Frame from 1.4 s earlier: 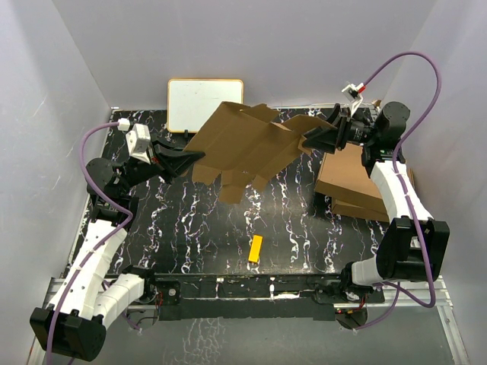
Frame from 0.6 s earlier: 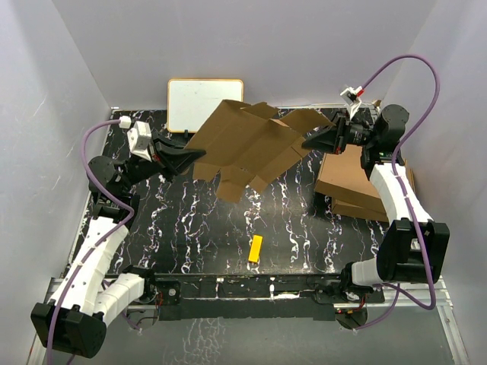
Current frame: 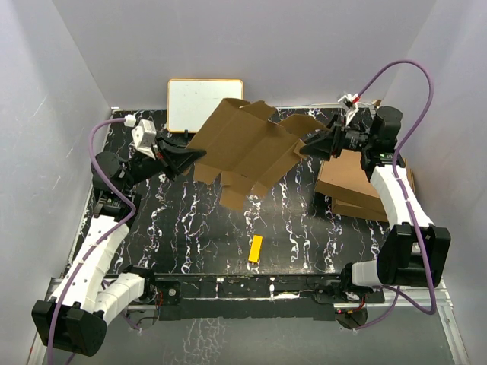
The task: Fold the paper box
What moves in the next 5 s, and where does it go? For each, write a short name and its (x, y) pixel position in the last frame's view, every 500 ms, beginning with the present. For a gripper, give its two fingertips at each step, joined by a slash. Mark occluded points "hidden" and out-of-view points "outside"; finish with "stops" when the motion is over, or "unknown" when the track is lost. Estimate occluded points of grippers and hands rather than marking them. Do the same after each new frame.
brown foldable cardboard box: (247, 148) (243, 165) (240, 182) (238, 191) (244, 166) (249, 156) (253, 156) (255, 157) (259, 159) (261, 161) (262, 164)
robot's left gripper: (205, 148)/(206, 149) (206, 166)/(207, 167) (206, 179)/(207, 179) (208, 176)/(208, 176) (215, 160)/(216, 160) (234, 159)/(234, 159) (241, 162)/(241, 161) (241, 165)/(242, 165) (245, 170)/(245, 170) (246, 172)/(246, 172) (249, 173)/(250, 171)
robot's right gripper: (300, 148)/(302, 142) (307, 172)/(317, 155) (292, 194)/(298, 175) (267, 208)/(270, 193) (257, 167)/(262, 166) (255, 162)/(260, 165) (257, 161)/(259, 162) (260, 163)/(260, 164) (276, 153)/(278, 155) stops

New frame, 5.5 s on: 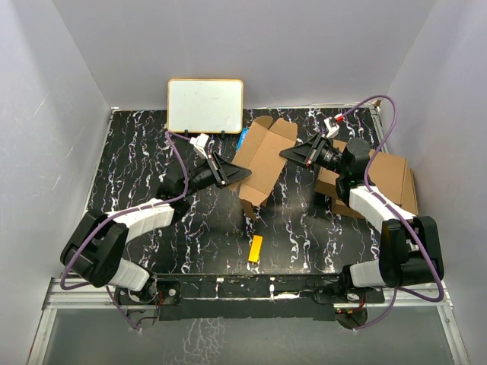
brown foldable cardboard box: (263, 163) (263, 162) (252, 152) (241, 166) (240, 173) (240, 179) (238, 182) (234, 186) (229, 196) stops
robot's left gripper: (250, 173)/(251, 171) (251, 173)/(251, 172) (223, 156)/(224, 155) (218, 168)/(219, 168) (216, 171)/(217, 171) (216, 172)/(216, 172) (214, 174)/(214, 174) (212, 176)/(213, 176) (210, 192)/(210, 192) stops
robot's right gripper: (281, 151)/(281, 152) (282, 151)/(282, 151) (281, 168)/(287, 162) (286, 185)/(292, 164) (288, 174)/(295, 150) (282, 179)/(288, 161) (281, 172)/(282, 169) (275, 176)/(276, 175) (272, 186)/(272, 185) (270, 198)/(272, 193) (277, 181)/(280, 165)

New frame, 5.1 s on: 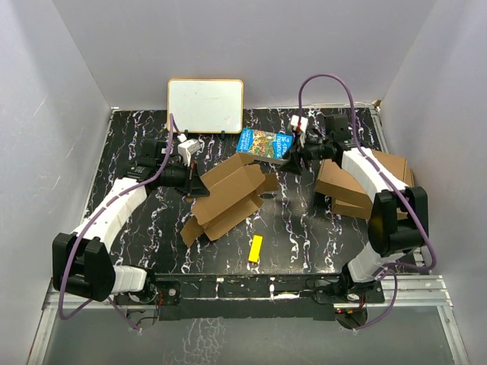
robot's left gripper: (209, 193)/(210, 193) (209, 193)/(210, 193) (209, 194)/(210, 194) (210, 195)/(210, 195) (209, 196)/(210, 197) (212, 204)/(213, 205) stops
robot's right gripper: (278, 168)/(282, 158) (268, 172)/(269, 169) (266, 190)/(266, 184) (265, 198)/(263, 189) (263, 204)/(262, 193) (263, 208)/(262, 196) (261, 211)/(260, 199) (259, 208)/(259, 198) (255, 206)/(256, 196) (253, 204)/(255, 195) (253, 200)/(254, 195)

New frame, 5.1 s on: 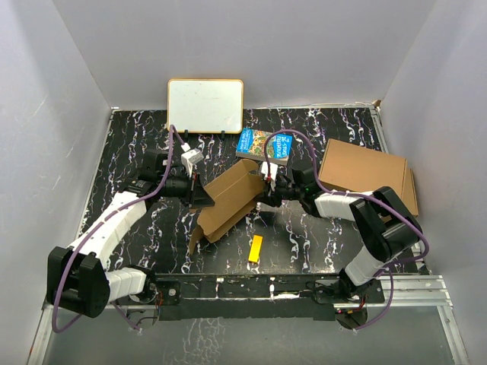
brown foldable cardboard box: (226, 202) (233, 200) (240, 198) (241, 195) (244, 201) (245, 203) (245, 202) (244, 199) (242, 196) (243, 193) (245, 189)
robot's left gripper: (215, 203)/(215, 203) (216, 196)/(217, 196) (222, 189)/(223, 189) (223, 190)/(224, 189) (222, 189)/(223, 188) (222, 192)/(222, 192) (221, 190)/(222, 190) (222, 187)/(222, 187) (222, 186)/(222, 185) stops
robot's right gripper: (253, 198)/(254, 195) (254, 191)/(255, 188) (267, 183)/(268, 181) (266, 182)/(267, 181) (266, 186)/(267, 184) (267, 195)/(268, 192) (271, 194)/(272, 192) (268, 194)/(272, 189) (269, 188)/(271, 186) (269, 185)/(270, 184) (275, 186)/(283, 174)

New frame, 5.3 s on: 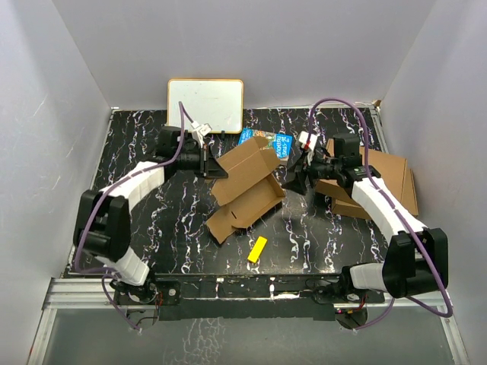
robot's left gripper: (228, 175)/(228, 175) (220, 165)/(228, 165) (190, 179)/(209, 177) (199, 191)/(209, 178) (211, 186)/(217, 176) (220, 179)/(221, 178) (227, 166)/(227, 166) (227, 164)/(227, 165) (228, 167)/(228, 168) stops
robot's right gripper: (281, 185)/(287, 170) (280, 192)/(284, 177) (280, 192)/(284, 177) (281, 193)/(284, 178) (281, 193)/(285, 178) (281, 192)/(285, 178) (294, 180)/(301, 165) (293, 177)/(299, 162) (280, 178)/(285, 164) (278, 176)/(278, 167) (278, 175)/(278, 174)

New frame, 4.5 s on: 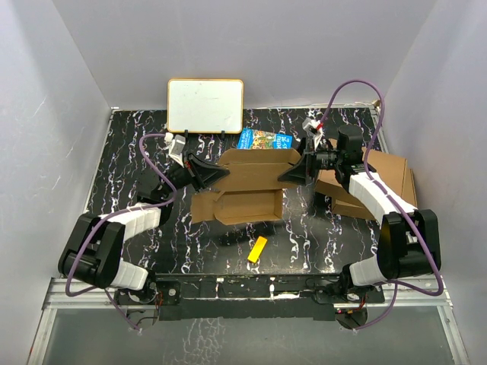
brown foldable cardboard box: (250, 186) (253, 185) (259, 181) (260, 182) (262, 185) (264, 186) (266, 183) (266, 184) (266, 186) (267, 190) (267, 196)
robot's left gripper: (229, 169)/(229, 170) (229, 170)/(229, 170) (201, 167)/(212, 171) (192, 192)/(196, 191) (214, 195)/(217, 195) (226, 202)/(229, 203) (226, 205)/(232, 207) (225, 207)/(233, 209) (225, 195)/(234, 200) (229, 198)/(239, 204) (234, 205)/(243, 211)
robot's right gripper: (277, 177)/(278, 166) (278, 174)/(278, 173) (288, 171)/(288, 171) (288, 174)/(288, 173) (288, 175)/(288, 174) (287, 177)/(288, 176) (288, 177)/(288, 176) (288, 177)/(288, 177) (287, 178)/(288, 177) (287, 185)/(287, 184) (286, 191)/(286, 190)

